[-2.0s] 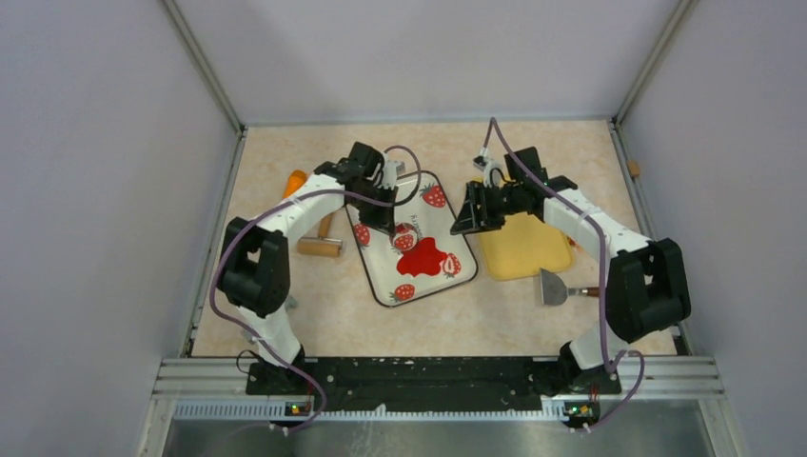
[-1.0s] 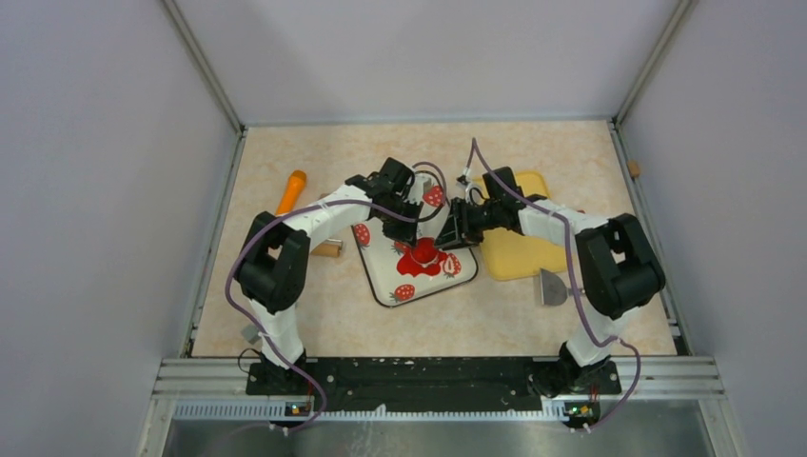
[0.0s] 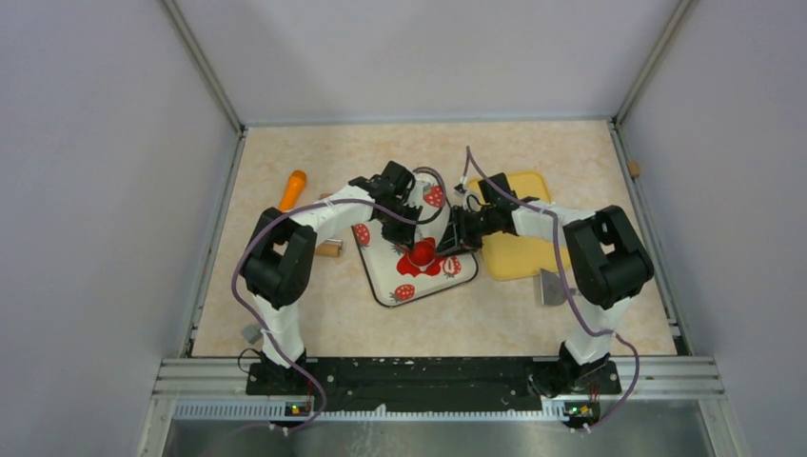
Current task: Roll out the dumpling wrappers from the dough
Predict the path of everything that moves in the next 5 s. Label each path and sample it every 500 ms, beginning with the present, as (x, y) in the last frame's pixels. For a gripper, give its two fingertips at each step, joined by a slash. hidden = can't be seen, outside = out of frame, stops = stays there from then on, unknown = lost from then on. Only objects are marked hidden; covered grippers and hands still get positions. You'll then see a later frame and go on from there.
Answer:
robot's left gripper: (413, 250)/(413, 250) (413, 250)/(413, 250) (413, 250)/(413, 250) (412, 251)/(412, 251) (412, 249)/(412, 249) (411, 246)/(411, 246) (402, 230)/(412, 233) (409, 232)/(414, 235) (410, 237)/(414, 239) stops
robot's right gripper: (436, 253)/(441, 254) (435, 254)/(441, 256) (433, 256)/(437, 257) (434, 257)/(435, 257) (435, 258)/(435, 258) (433, 253)/(433, 253) (440, 227)/(444, 224) (433, 252)/(432, 243) (425, 269)/(422, 261) (424, 268)/(421, 260) (422, 263)/(421, 261)

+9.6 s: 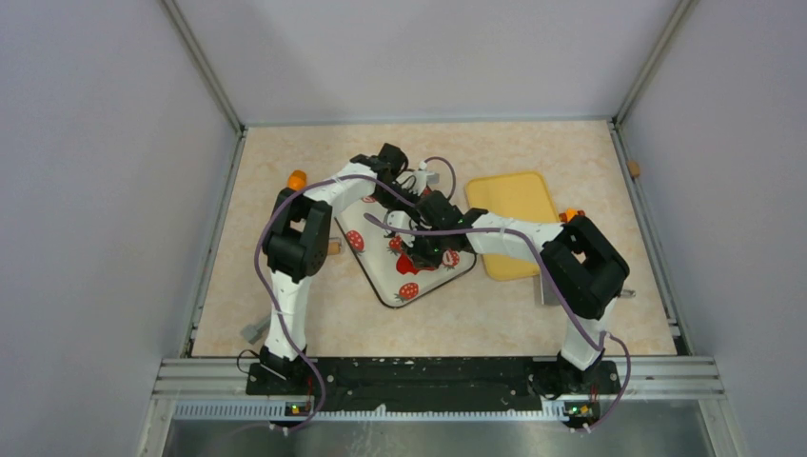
metal ring cutter: hidden hidden hidden hidden (422, 254) (419, 247) (416, 202) (352, 244) (335, 279) stops
robot's left gripper: (421, 241)/(421, 241) (403, 209)/(412, 211) (364, 197)/(374, 198) (363, 208)/(373, 208) (363, 213)/(373, 213) (362, 214)/(372, 214) (334, 212)/(349, 211) (249, 219)/(273, 205) (259, 228)/(281, 215) (289, 226)/(308, 218) (329, 219)/(346, 216)
robot's right gripper: (415, 265)/(415, 264) (414, 264)/(414, 264) (415, 263)/(415, 263) (418, 266)/(419, 263) (417, 265)/(418, 258) (416, 255)/(416, 255) (403, 230)/(403, 230) (346, 275)/(346, 274) (339, 297)/(336, 289) (362, 275)/(360, 256) (422, 250)/(422, 226)

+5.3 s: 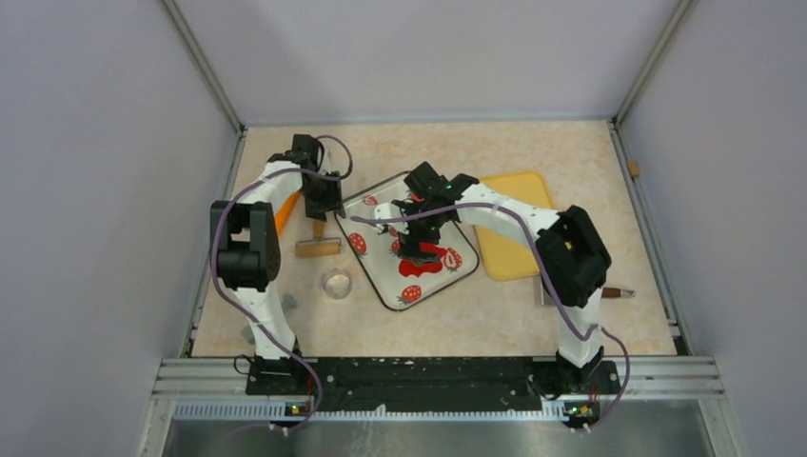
robot's left gripper: (329, 219)/(345, 216) (335, 226)/(347, 223) (338, 225)/(349, 222) (339, 225)/(350, 222) (339, 224)/(350, 221) (339, 225)/(351, 222) (338, 225)/(352, 222) (341, 225)/(349, 223) stops
robot's right gripper: (417, 263)/(411, 230) (408, 267)/(400, 237) (409, 272)/(402, 243) (408, 272)/(403, 251) (406, 265)/(405, 260) (410, 269)/(409, 263) (415, 278)/(406, 252) (410, 278)/(403, 260) (409, 273)/(408, 269) (413, 273)/(412, 271) (426, 269)/(425, 265)

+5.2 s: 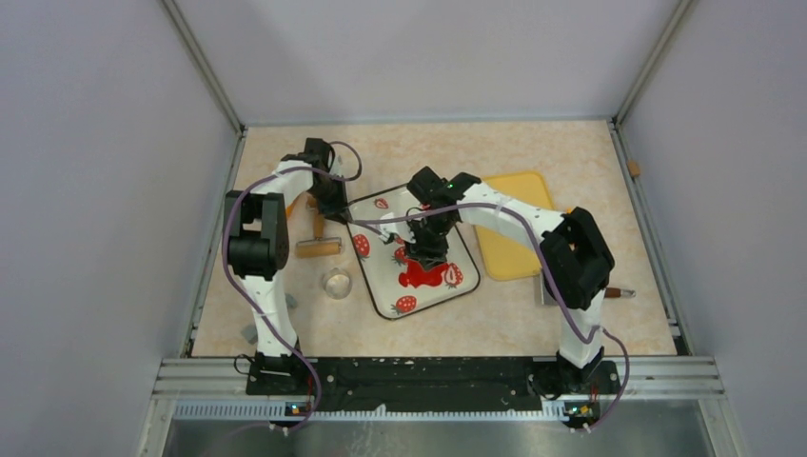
robot's right gripper: (425, 269)/(421, 256) (404, 288)/(397, 268) (406, 285)/(402, 275) (411, 283)/(410, 280) (420, 282)/(419, 280) (438, 263)/(437, 262) (442, 260)/(443, 246) (421, 262)/(430, 251) (409, 262)/(417, 252) (412, 262)/(418, 254) (414, 263)/(417, 260)

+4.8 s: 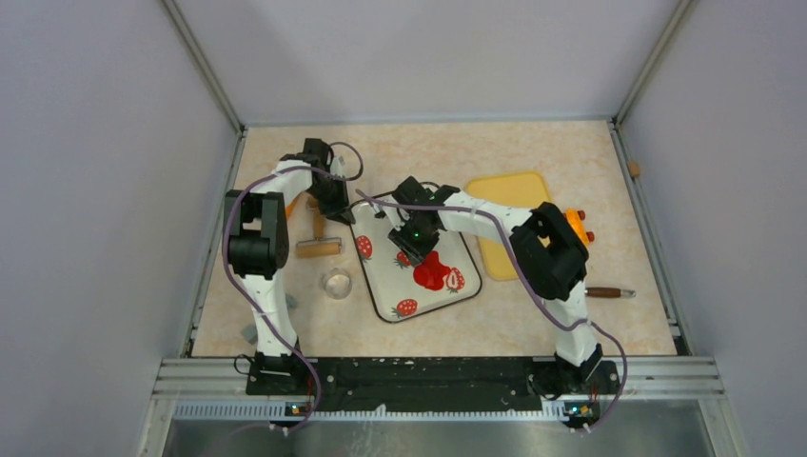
irregular red dough sheet: (431, 270) (433, 272) (436, 274) (439, 253) (432, 223) (420, 214) (416, 214) (416, 222) (419, 232) stops
robot's left gripper: (351, 222)/(354, 222) (352, 222)/(354, 222) (351, 222)/(354, 222) (351, 223)/(354, 222) (352, 223)/(354, 222) (349, 216)/(358, 213) (369, 205)/(380, 198) (402, 209)/(409, 200) (405, 210)/(413, 202) (383, 205)/(394, 200) (379, 200)/(390, 200)
robot's right gripper: (413, 263)/(419, 256) (416, 262)/(417, 262) (434, 259)/(434, 259) (454, 263)/(454, 263) (428, 197)/(428, 196) (402, 218)/(418, 199) (393, 217)/(408, 203) (392, 218)/(407, 205) (395, 217)/(411, 203) (497, 205)/(514, 186) (584, 304)/(591, 281)

